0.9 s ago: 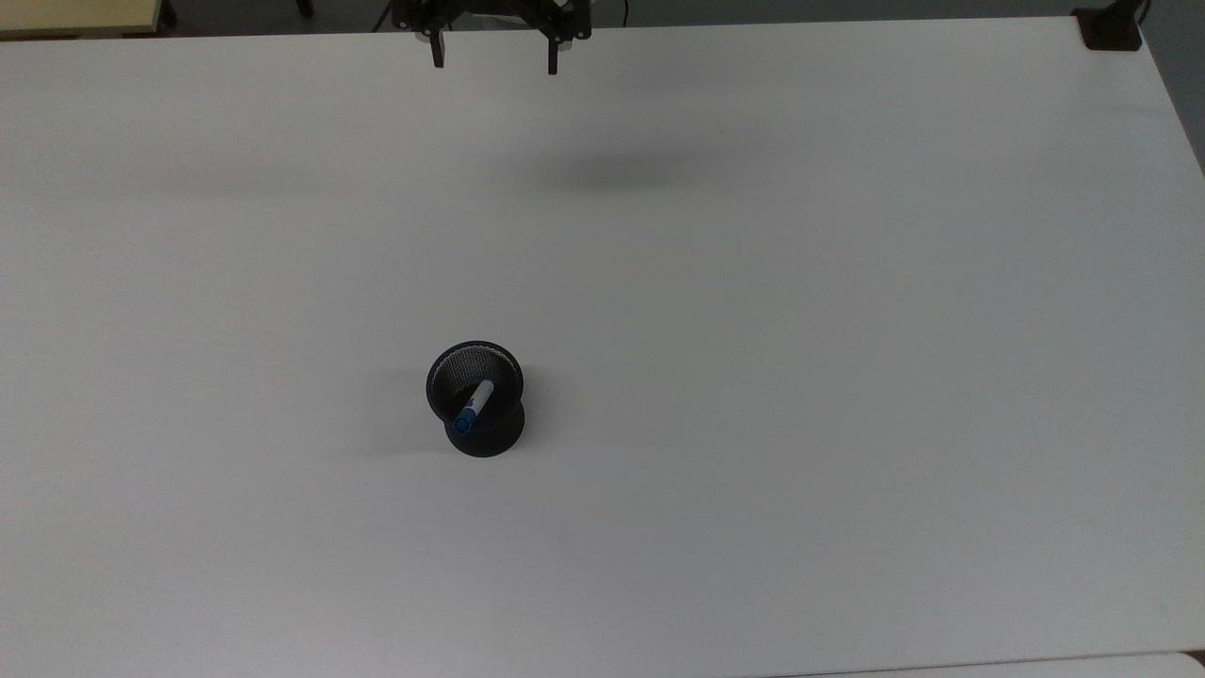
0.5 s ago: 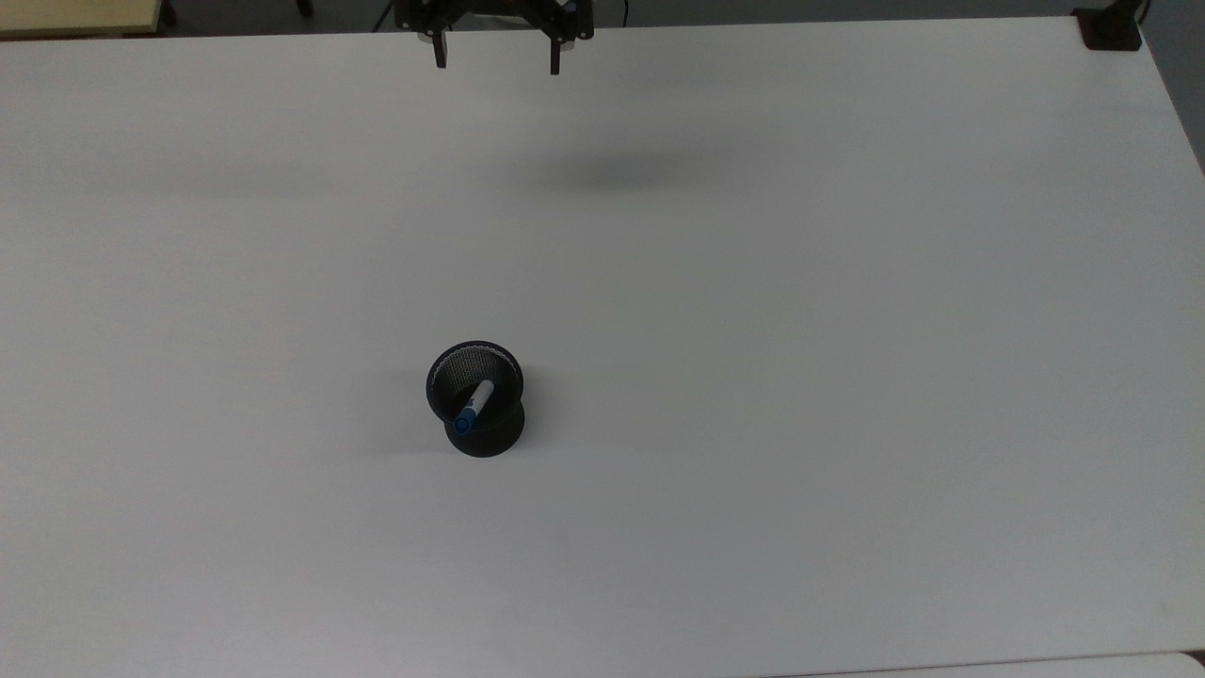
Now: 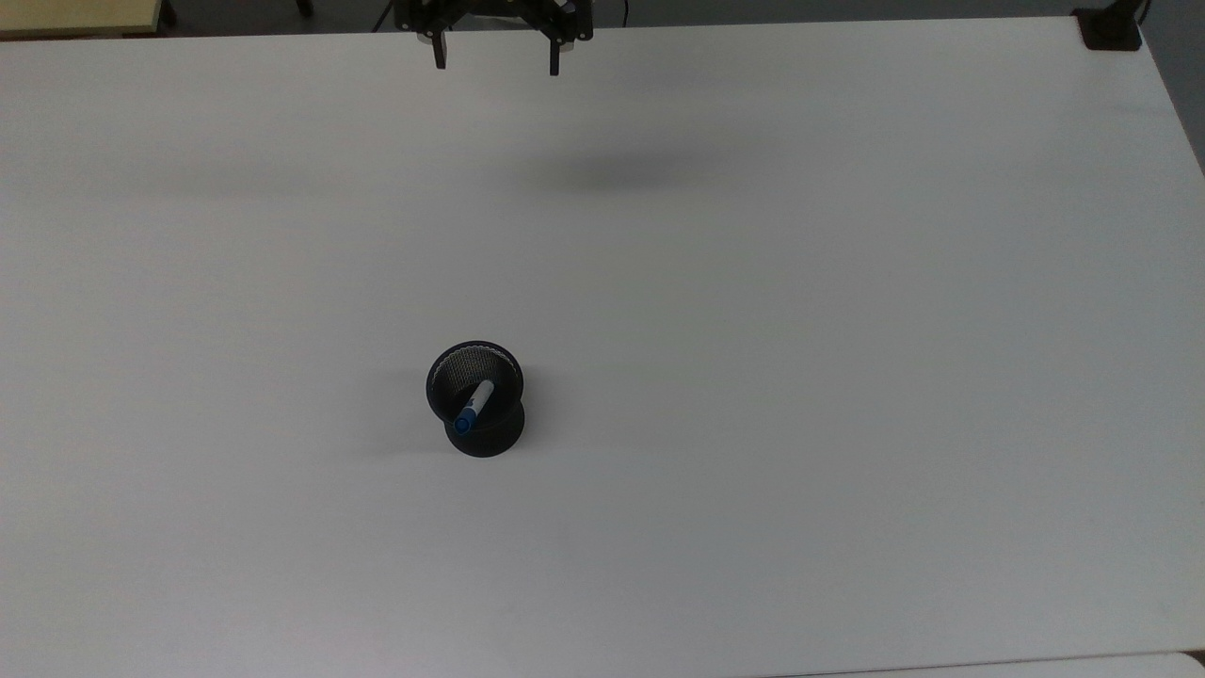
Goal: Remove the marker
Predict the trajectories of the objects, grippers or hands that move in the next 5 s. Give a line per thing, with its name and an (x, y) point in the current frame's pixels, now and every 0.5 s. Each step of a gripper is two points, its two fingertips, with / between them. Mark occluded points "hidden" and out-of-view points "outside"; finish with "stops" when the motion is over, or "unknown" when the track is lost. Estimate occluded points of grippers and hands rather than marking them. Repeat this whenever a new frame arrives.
blue and white marker: (476, 403) (476, 403) (476, 403) (476, 403) (476, 403) (476, 403) (470, 401) (463, 399) (467, 401) (464, 400) (449, 372)
gripper: (448, 63)/(551, 70) (435, 111)/(539, 118) (419, 246)/(524, 252) (418, 349)/(520, 353) (404, 408)/(497, 413) (424, 432)/(489, 436) (446, 439)/(471, 441) (439, 435)/(460, 437) (433, 431)/(472, 435) (448, 431)/(467, 432) (432, 396)/(452, 398)

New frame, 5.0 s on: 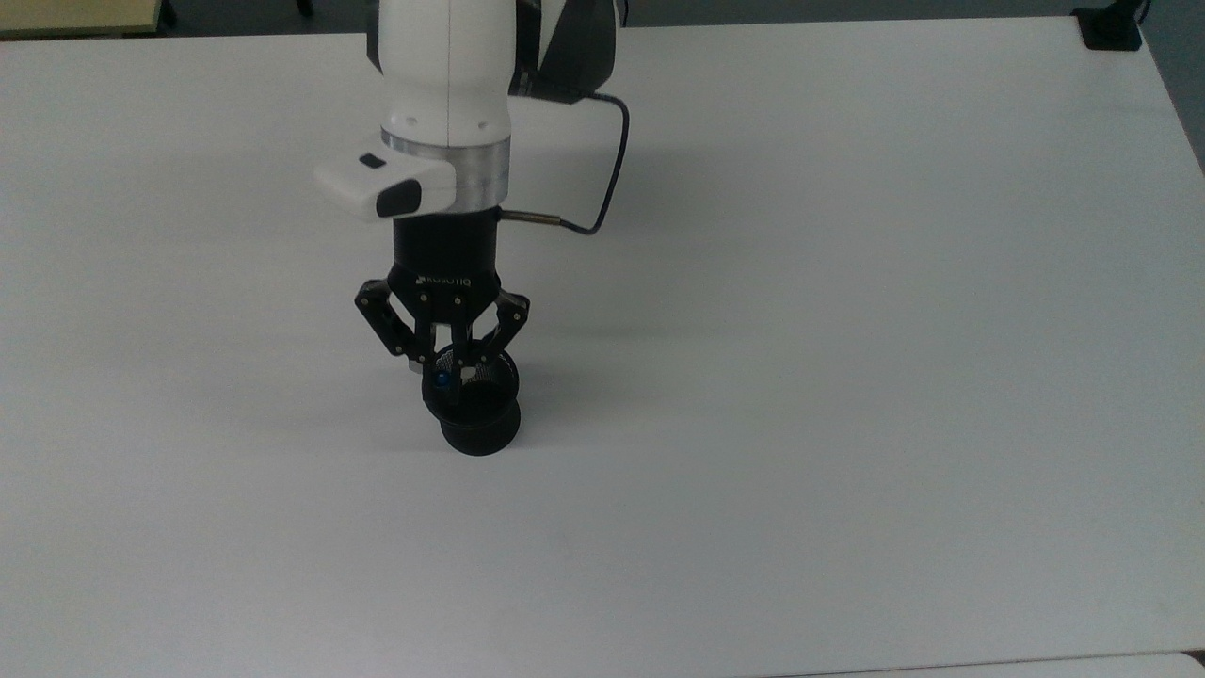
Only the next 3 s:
blue and white marker: (448, 373) (477, 324) (565, 327) (607, 341) (610, 352) (602, 356) (599, 356)
gripper: (433, 398)/(453, 400) (459, 345)/(480, 347) (559, 347)/(578, 348) (597, 372)/(614, 372) (593, 371)/(655, 373) (560, 302)/(652, 310) (515, 161)/(614, 175)

